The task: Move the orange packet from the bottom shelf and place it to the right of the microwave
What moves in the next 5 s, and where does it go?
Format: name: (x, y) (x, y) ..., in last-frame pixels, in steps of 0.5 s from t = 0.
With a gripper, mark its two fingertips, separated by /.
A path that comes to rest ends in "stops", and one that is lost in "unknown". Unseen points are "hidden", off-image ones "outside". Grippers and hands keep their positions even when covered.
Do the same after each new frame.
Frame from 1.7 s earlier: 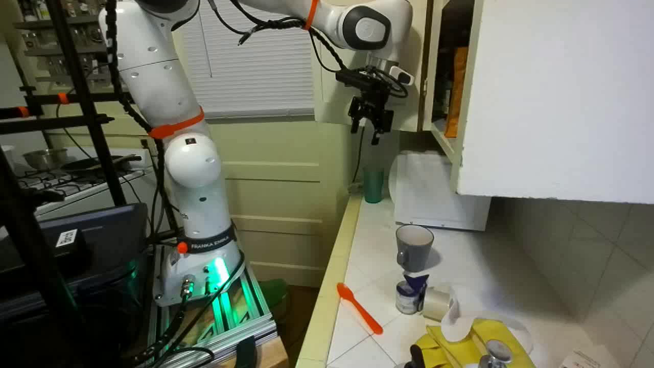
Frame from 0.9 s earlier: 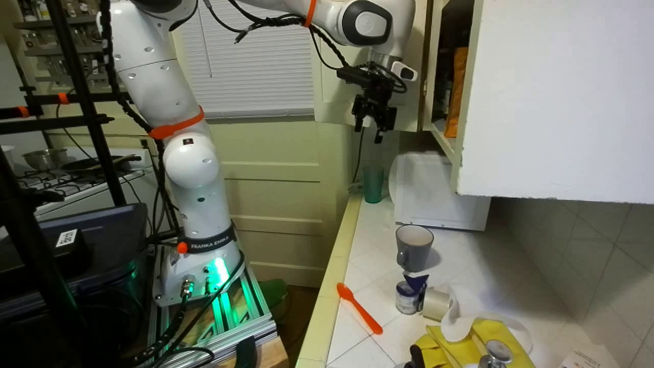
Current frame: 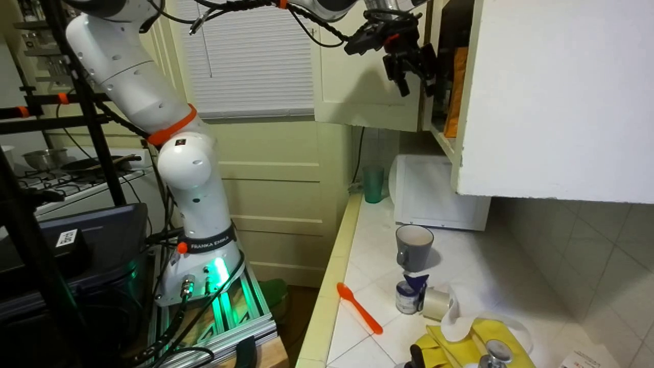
orange packet: (460, 93) (460, 93) (460, 93) (460, 93) (460, 93) (460, 91) (455, 90) (434, 95) (410, 102) (386, 108) (382, 127)
gripper: (432, 95)/(408, 96) (456, 87)/(432, 92) (461, 83)/(438, 90) (461, 80)/(439, 86) (470, 79)/(447, 86) (474, 87)/(462, 89) (465, 88)/(464, 88) (446, 84)/(446, 84) (416, 82)/(415, 82) (386, 105)/(385, 105) (381, 128)/(380, 128)

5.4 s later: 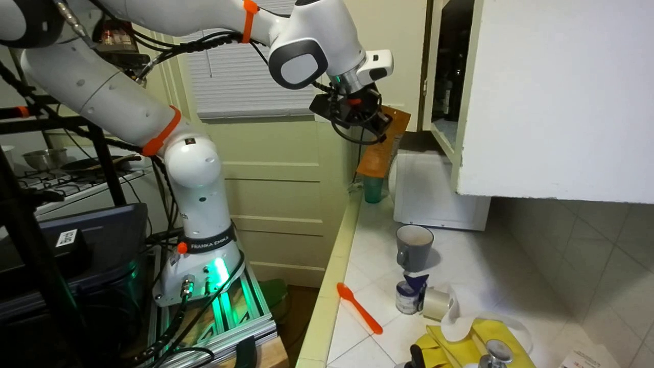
orange packet: (382, 142) (378, 151) (388, 157) (399, 164) (404, 174) (407, 185) (408, 192) (409, 198) (409, 206) (407, 216) (406, 223)
gripper: (383, 141)/(383, 141) (379, 149)/(379, 149) (384, 157)/(383, 157) (397, 161)/(397, 161) (400, 173)/(400, 173) (405, 182)/(404, 182) (405, 189)/(405, 189) (404, 195)/(404, 195) (406, 204)/(406, 204) (403, 214)/(403, 212) (403, 217)/(400, 206)

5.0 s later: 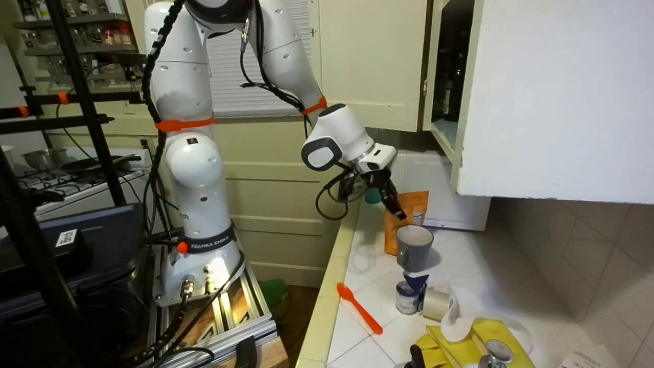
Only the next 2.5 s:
gripper: (403, 217)/(400, 206) (405, 212)/(400, 196) (405, 218)/(400, 201) (407, 213)/(400, 195) (399, 179)/(391, 164) (392, 158)/(384, 145)

